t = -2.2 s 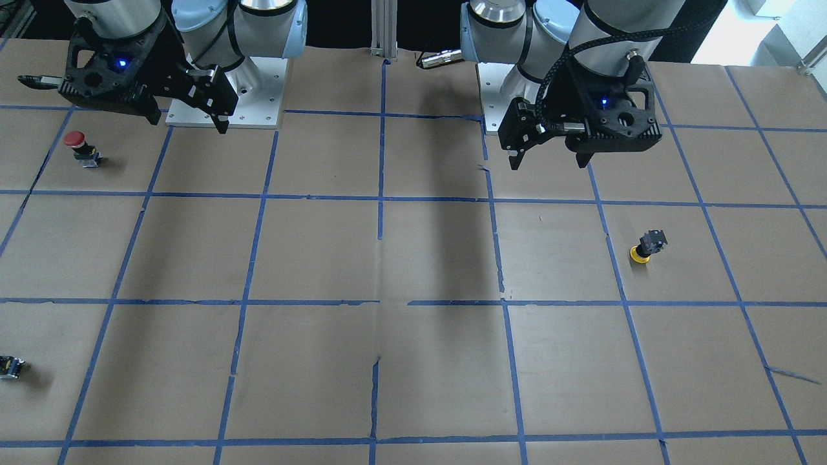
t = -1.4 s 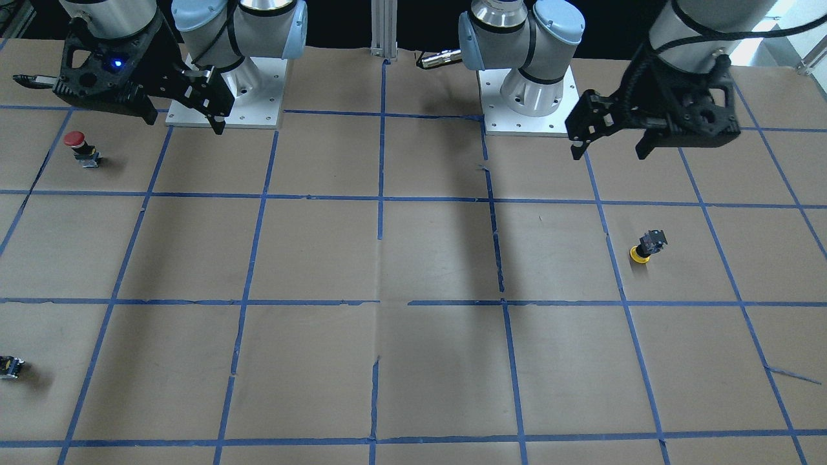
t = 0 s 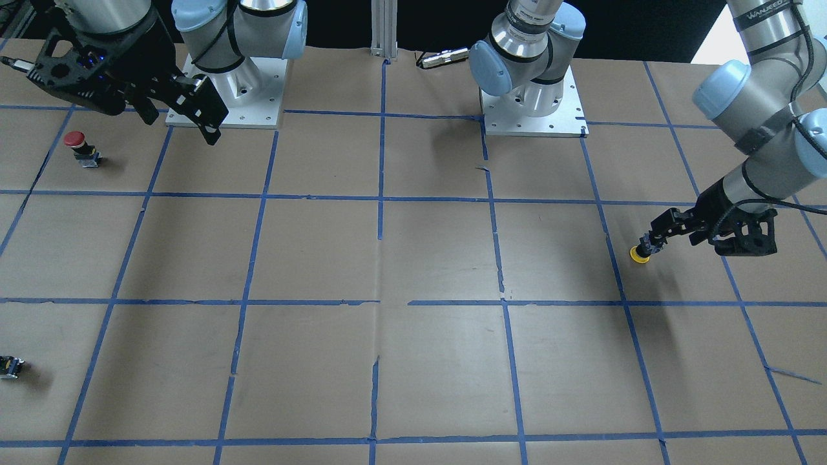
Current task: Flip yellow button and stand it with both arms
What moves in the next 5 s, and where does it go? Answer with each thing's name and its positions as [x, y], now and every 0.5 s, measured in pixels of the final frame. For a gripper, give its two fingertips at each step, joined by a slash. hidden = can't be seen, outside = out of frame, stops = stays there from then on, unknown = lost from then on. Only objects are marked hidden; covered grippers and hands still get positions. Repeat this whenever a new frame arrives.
yellow push button: [647, 247] [647, 247] [647, 247] [633, 246] [597, 239] [553, 226] [504, 213] [448, 200] [389, 187] [365, 165] [349, 146]
robot's left gripper: [688, 240]/[652, 240] [668, 243]/[633, 243] [658, 243]/[639, 243] [653, 242]/[639, 242] [609, 237]/[599, 233] [564, 226]/[558, 220] [517, 212]/[516, 204] [457, 208]/[457, 195] [399, 191]/[399, 177] [377, 169]/[378, 152] [359, 151]/[360, 133]
robot's right gripper: [213, 140]/[157, 122] [212, 136]/[157, 116] [229, 128]/[174, 111] [255, 115]/[206, 98] [282, 118]/[246, 93] [314, 124]/[288, 96] [323, 134]/[300, 104] [328, 152]/[307, 118] [337, 157]/[317, 121] [341, 166]/[323, 129] [341, 181]/[327, 140]

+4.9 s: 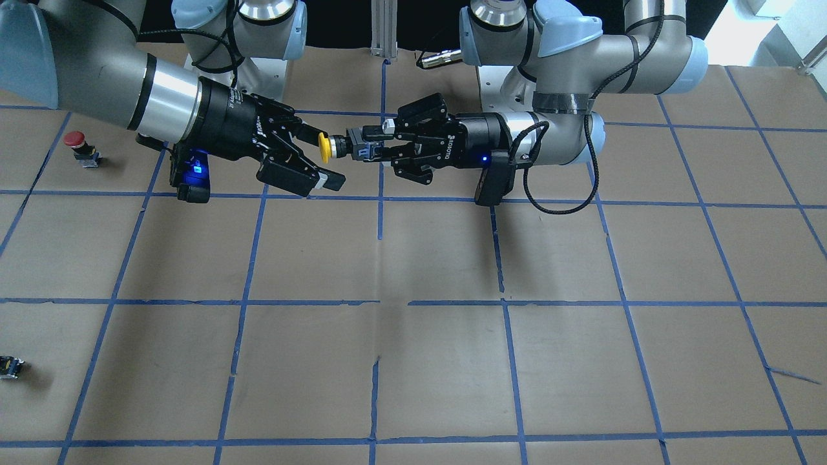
yellow push button: [349, 146] [348, 144] [347, 143] [346, 142] [346, 141] [346, 141] [280, 162] [211, 184] [139, 210] [65, 240] [47, 248]
robot's left gripper: [361, 153]/[362, 135] [356, 150]/[357, 131] [357, 150]/[358, 131] [357, 149]/[358, 130] [356, 148]/[358, 129] [359, 155]/[362, 120] [363, 144]/[364, 91] [397, 127]/[370, 75] [489, 166]/[439, 140] [560, 177]/[501, 166] [573, 169]/[513, 160]
robot's right gripper: [341, 181]/[326, 141] [329, 183]/[318, 140] [328, 177]/[318, 138] [331, 173]/[323, 142] [332, 167]/[327, 149] [332, 167]/[327, 149] [304, 176]/[299, 160] [233, 194]/[218, 185] [129, 235]/[107, 230] [64, 257]/[40, 255] [29, 248]/[6, 247]

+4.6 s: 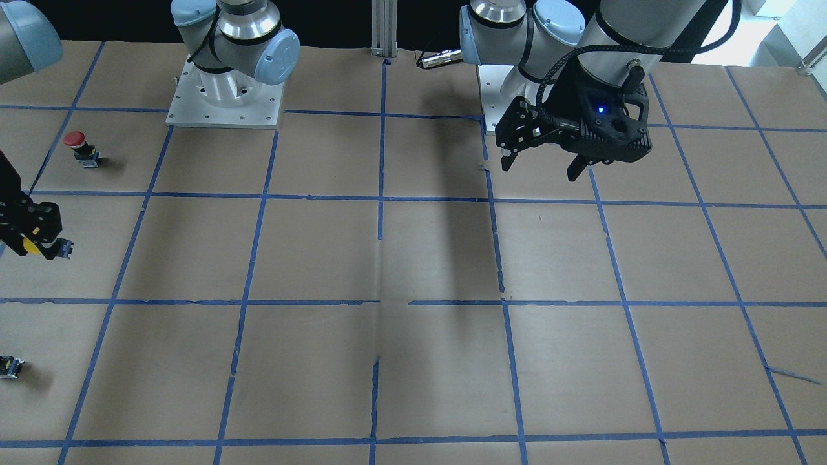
robot's left gripper: [565, 176]/[506, 167] [576, 168]/[516, 161] stops
robot's right gripper: [52, 255]/[28, 253] [29, 247]/[6, 247] [39, 250]/[19, 250] [43, 257]/[23, 257] [42, 257]/[23, 257] [44, 258]/[25, 258] [45, 258]/[26, 258] [50, 256]/[20, 256] [46, 253]/[11, 253] [18, 238]/outside outside

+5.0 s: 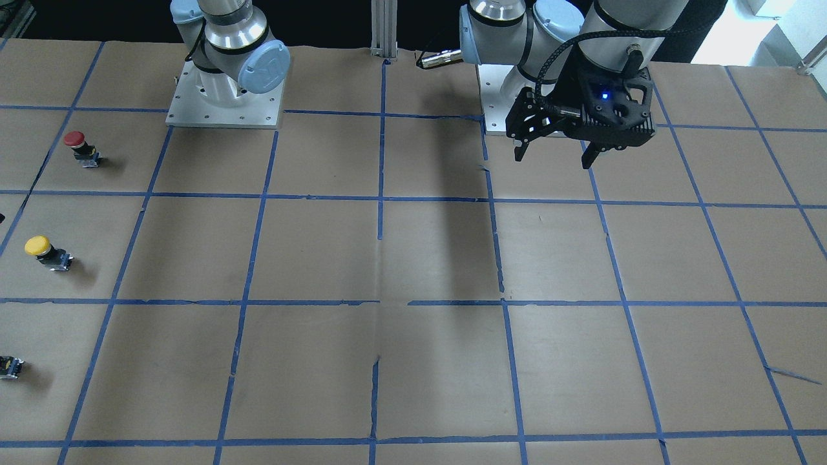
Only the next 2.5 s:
robot's right gripper: outside [73, 201]/[18, 191] [160, 155]/[100, 143] [226, 132]/[165, 121] [252, 131]/[192, 123] [234, 133]/[175, 123]

